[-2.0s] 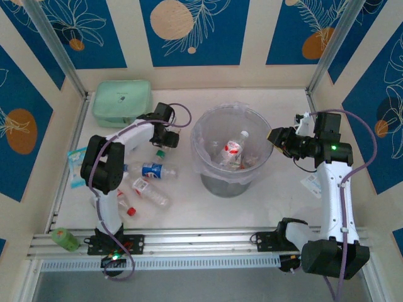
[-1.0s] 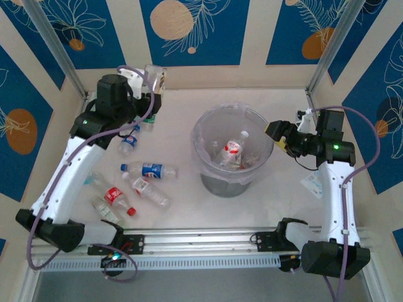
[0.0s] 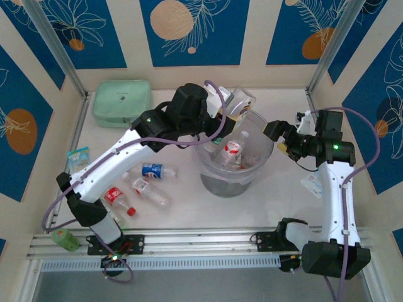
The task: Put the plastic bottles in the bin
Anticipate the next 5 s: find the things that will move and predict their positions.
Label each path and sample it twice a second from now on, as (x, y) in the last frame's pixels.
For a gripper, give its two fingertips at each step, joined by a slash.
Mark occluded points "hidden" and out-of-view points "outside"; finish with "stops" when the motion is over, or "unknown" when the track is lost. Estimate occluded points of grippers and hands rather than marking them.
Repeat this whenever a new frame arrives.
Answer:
clear square tea bottle: (231, 115) (237, 148) (242, 156) stops
small Pepsi bottle: hidden (128, 142) (128, 142) (128, 142) hidden (129, 141) (132, 140) (133, 139) (136, 127) (168, 103) (222, 117)
robot's left gripper: (223, 112)/(233, 119) (233, 142)/(241, 148) (237, 151)/(250, 159) (229, 137)/(245, 149) (170, 106)/(192, 115) (121, 128)/(143, 129) (123, 137)/(141, 138) (127, 137)/(137, 138) (124, 124)/(134, 124) (158, 99)/(167, 101) (226, 122)/(233, 127)
robot's right gripper: (267, 131)/(281, 146) (268, 128)/(283, 143) (270, 124)/(285, 139) (273, 125)/(288, 140) (273, 126)/(288, 141) (271, 129)/(286, 144) (272, 129)/(286, 145) (270, 133)/(284, 148) (271, 134)/(281, 145) (270, 138)/(273, 142) (267, 137)/(271, 141)

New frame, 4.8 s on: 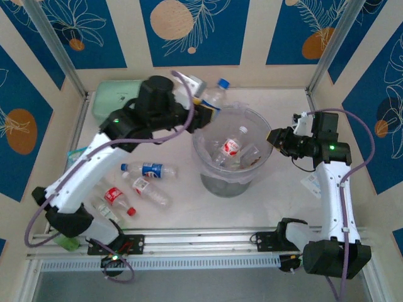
small Pepsi bottle: (211, 105) (242, 139) (240, 142) (236, 145) (231, 149) stops
clear bottle with green neck band: (107, 213) (107, 213) hidden hidden hidden (107, 213) (107, 213) (107, 213) (107, 213) (107, 213) (113, 202)
tall Pepsi bottle: (150, 171) (150, 171) (150, 171) (150, 171) (150, 171) (150, 171) (150, 171) (150, 171) (150, 171) (150, 171) (154, 163)
Coca-Cola bottle with red cap: (113, 194) (113, 194) (113, 194) (113, 194) (113, 194) (113, 194) (113, 194) (113, 194) (113, 194) (113, 194) (122, 184)
robot's left gripper: (201, 102)/(209, 107) (234, 137)/(241, 142) (234, 142)/(241, 146) (237, 140)/(243, 144) (231, 141)/(246, 152) (229, 129)/(247, 145) (202, 120)/(223, 136) (163, 134)/(186, 140) (124, 170)/(150, 167) (96, 198)/(116, 181) (100, 201)/(113, 181)
robot's right gripper: (269, 138)/(272, 142) (266, 137)/(270, 141) (267, 137)/(271, 140) (266, 135)/(273, 142) (262, 132)/(276, 144) (263, 131)/(279, 144) (263, 132)/(279, 142) (264, 132)/(281, 142) (264, 132)/(281, 142) (265, 133)/(283, 143) (267, 134)/(286, 144)

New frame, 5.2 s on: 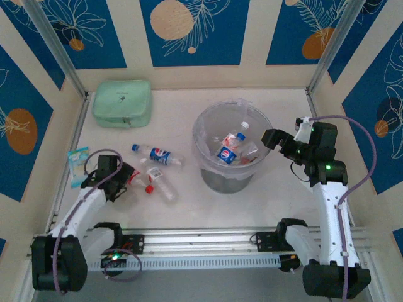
clear bottle with green neck band: (120, 192) (143, 172) (145, 171) (144, 169) (141, 151) (185, 120) (225, 120) (224, 134) (222, 139) (215, 138) (215, 138)
tall Pepsi bottle: (159, 155) (171, 132) (179, 113) (188, 96) (191, 87) stops
Coca-Cola bottle with red cap: (130, 174) (159, 158) stops
clear water bottle with white cap: (159, 180) (179, 169) stops
robot's left gripper: (114, 188)/(127, 169) (138, 164)/(155, 151) (131, 163)/(150, 153) (139, 178)/(151, 173) (136, 157)/(146, 153) (180, 108)/(192, 108) (221, 130)/(231, 135) (213, 135)/(224, 141) (207, 130)/(221, 142) (217, 127)/(227, 136) (222, 121)/(234, 129)

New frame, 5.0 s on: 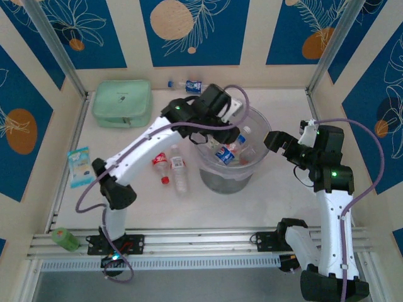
tall Pepsi bottle: (191, 87) (191, 87) (191, 87) (191, 87) (188, 87) (186, 87) (184, 87) stops
robot's left gripper: (223, 124)/(234, 132) (171, 81)/(192, 76) (184, 95)/(197, 83) (190, 95)/(198, 81) (189, 90)/(192, 79) (182, 88)/(183, 85) (177, 85)/(177, 85) (176, 80)/(180, 66) (178, 89)/(181, 74) (178, 88)/(178, 81) (177, 85)/(177, 84)
robot's right gripper: (270, 136)/(288, 147) (270, 136)/(288, 147) (270, 142)/(288, 153) (268, 147)/(286, 158) (268, 149)/(286, 160) (268, 149)/(286, 161) (270, 147)/(288, 158) (270, 147)/(288, 158) (270, 147)/(289, 159) (272, 149)/(290, 161) (272, 151)/(290, 162)

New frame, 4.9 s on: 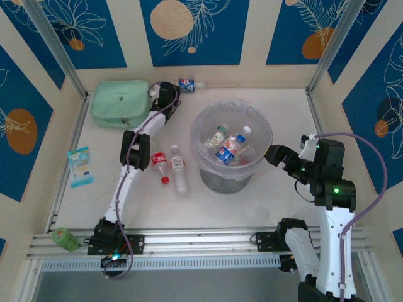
tall Pepsi bottle: (184, 85) (176, 77) (180, 78) (208, 101) (236, 123) (243, 131) (243, 134) (243, 136) (244, 135) (245, 138) (247, 140)
Coca-Cola bottle with red cap: (159, 157) (159, 157) (159, 157) (159, 157) (159, 157) (159, 157) (159, 157) (159, 157) (159, 157) (159, 159) (164, 142)
robot's left gripper: (178, 85)/(179, 84) (171, 76)/(171, 75) (155, 61)/(156, 60) (198, 89)/(198, 89) (224, 127)/(229, 127) (197, 121)/(211, 125) (152, 143)/(168, 143) (141, 157)/(160, 154) (144, 159)/(165, 155) (149, 162)/(164, 158) (151, 161)/(163, 158)
robot's right gripper: (272, 151)/(290, 162) (272, 151)/(291, 162) (273, 148)/(291, 160) (278, 119)/(297, 129) (259, 113)/(279, 118) (246, 118)/(261, 117) (246, 116)/(254, 115) (250, 130)/(256, 129) (247, 125)/(267, 124) (244, 126)/(258, 125) (251, 131)/(270, 132)

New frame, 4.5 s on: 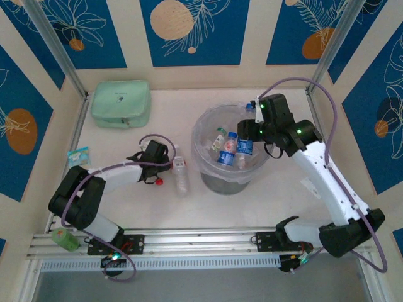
small Pepsi bottle: (228, 152) (229, 154) (229, 156) (230, 157) (230, 157) (232, 158) (232, 158) (231, 157) (231, 157) (234, 157) (238, 156)
tall Pepsi bottle: (246, 138) (247, 140) (248, 142) (249, 143) (249, 143) (251, 144) (251, 146) (251, 146) (252, 146) (253, 143) (258, 142)
Coca-Cola bottle with red cap: (159, 159) (164, 141) (169, 122) (184, 112) (221, 120) (224, 132) (223, 133) (216, 138) (216, 138) (221, 144) (224, 147)
robot's left gripper: (150, 161)/(164, 158) (150, 161)/(162, 158) (137, 121)/(151, 119) (190, 117)/(201, 121) (220, 124)/(230, 127) (209, 118)/(227, 123) (153, 118)/(170, 117) (156, 157)/(172, 154) (160, 166)/(177, 163) (172, 173)/(185, 171) (174, 170)/(186, 168)
robot's right gripper: (245, 127)/(258, 127) (254, 130)/(274, 132) (259, 125)/(276, 129) (253, 122)/(269, 127) (242, 116)/(258, 120) (237, 113)/(249, 114) (225, 127)/(236, 127) (223, 133)/(233, 134) (220, 95)/(231, 95) (224, 101)/(230, 100) (244, 108)/(250, 109)

